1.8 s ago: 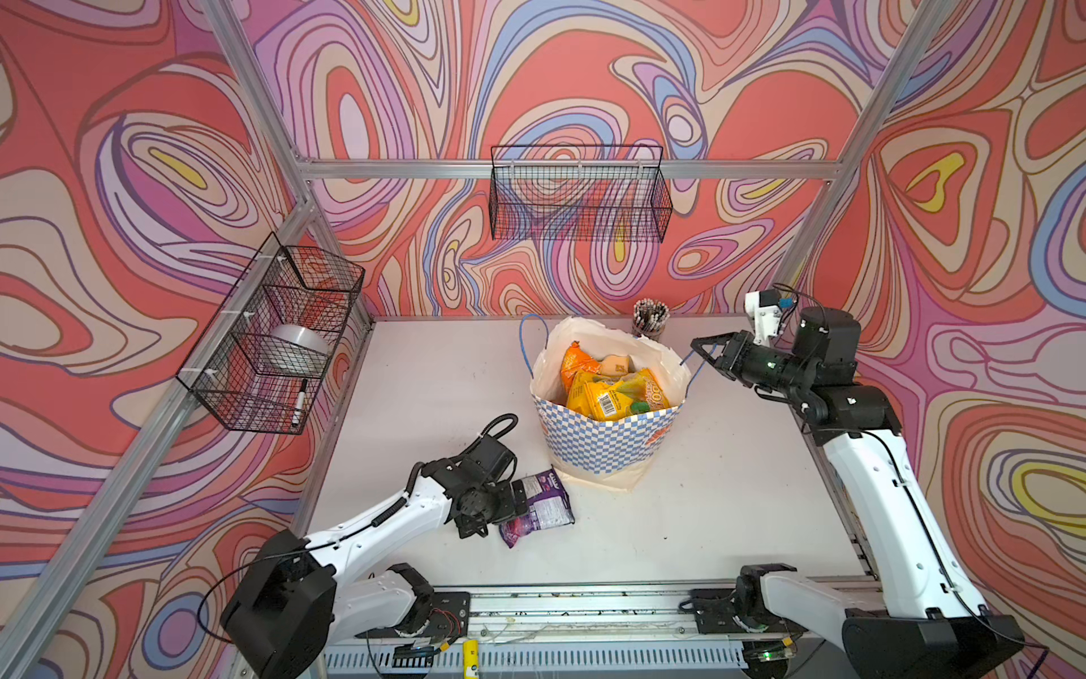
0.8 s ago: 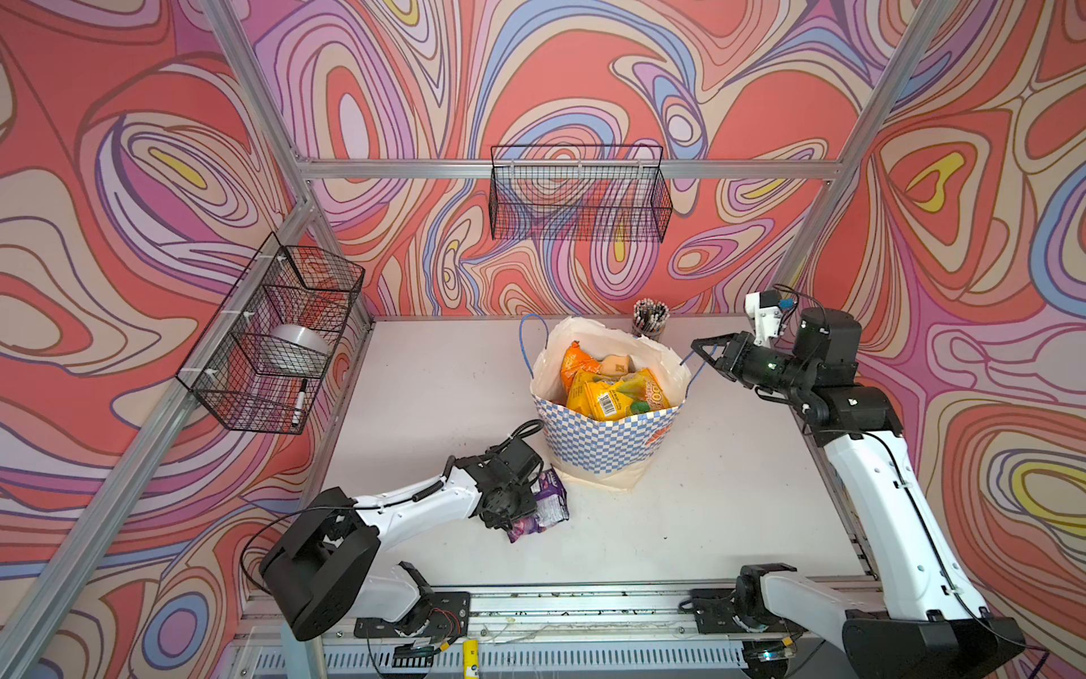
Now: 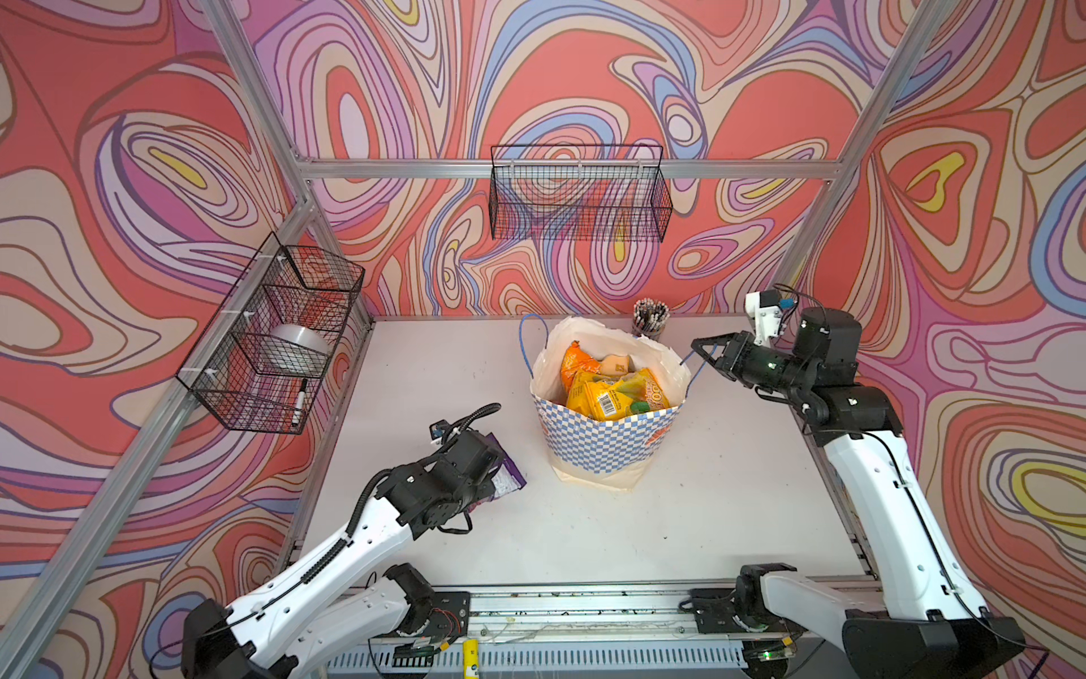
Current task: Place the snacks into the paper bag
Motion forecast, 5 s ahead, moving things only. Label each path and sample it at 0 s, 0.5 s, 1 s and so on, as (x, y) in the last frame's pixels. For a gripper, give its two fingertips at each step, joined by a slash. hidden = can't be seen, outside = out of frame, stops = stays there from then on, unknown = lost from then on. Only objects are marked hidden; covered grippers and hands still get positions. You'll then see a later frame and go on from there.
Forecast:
purple snack packet: (492, 470) (538, 429) (584, 388) (630, 346) (625, 354) (620, 362) (614, 370) stops
robot's left gripper: (470, 479)/(476, 477) (429, 394)/(435, 392) (543, 321)/(548, 321) (610, 342)/(615, 343) (599, 349)/(603, 349) (599, 361)/(602, 360) (596, 367)/(598, 367) (608, 369)/(610, 368) (594, 372)/(600, 370) (585, 350)/(606, 346) (627, 366)/(646, 365)

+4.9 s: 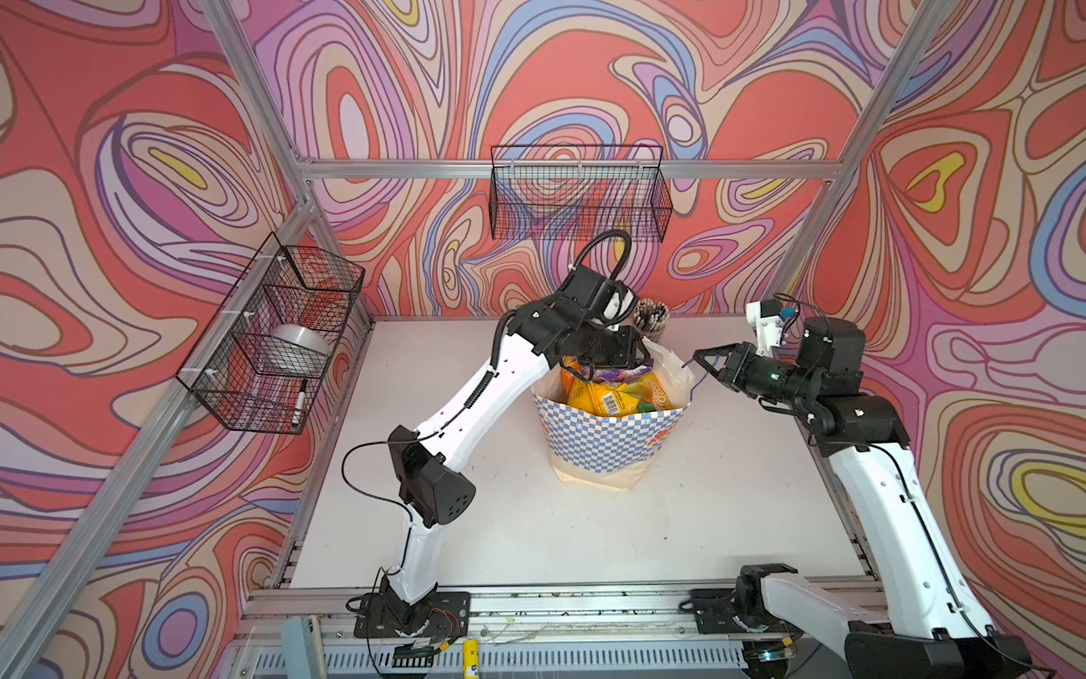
purple snack packet: (616, 370) (615, 370) (613, 369) (609, 365) (609, 363) (583, 351) (546, 350) (545, 363) stops
blue checkered paper bag: (606, 407) (606, 407) (606, 407) (606, 407) (606, 406) (588, 396) (559, 395) (556, 407) stops
yellow snack packet: (611, 401) (611, 401) (611, 401) (611, 401) (611, 400) (590, 390) (557, 386) (555, 397) stops
robot's left gripper: (630, 359)/(648, 358) (612, 381)/(631, 382) (611, 348)/(642, 348) (502, 323)/(548, 325) (525, 333)/(543, 331) (557, 309)/(558, 309) (499, 336)/(500, 336) (503, 335)/(504, 334) (468, 334)/(506, 321) (404, 405)/(452, 392) (367, 463)/(411, 435)
robot's right gripper: (695, 354)/(695, 354) (695, 355)/(695, 355) (695, 354)/(695, 354) (695, 353)/(695, 353) (695, 353)/(695, 353) (628, 312)/(628, 312) (619, 325)/(619, 325) (619, 321)/(619, 321) (645, 293)/(669, 306) (728, 333)/(770, 349) (710, 409)/(752, 420)

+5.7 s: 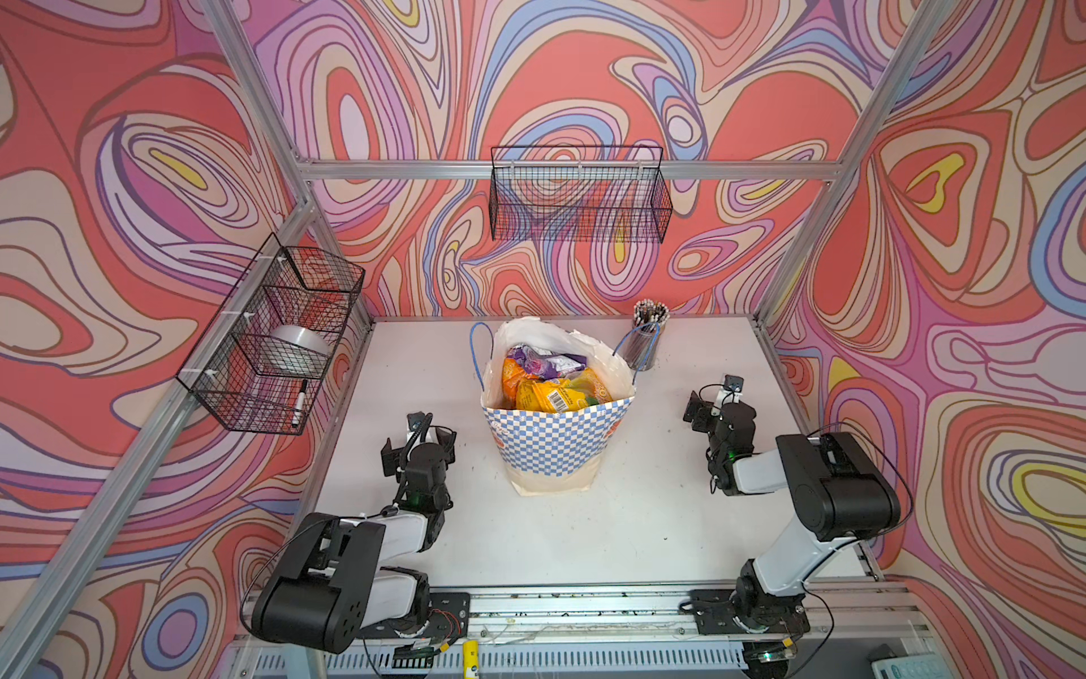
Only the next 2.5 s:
robot's left gripper: (391, 438)/(435, 429) (403, 421)/(446, 414) (408, 412)/(449, 407) stops

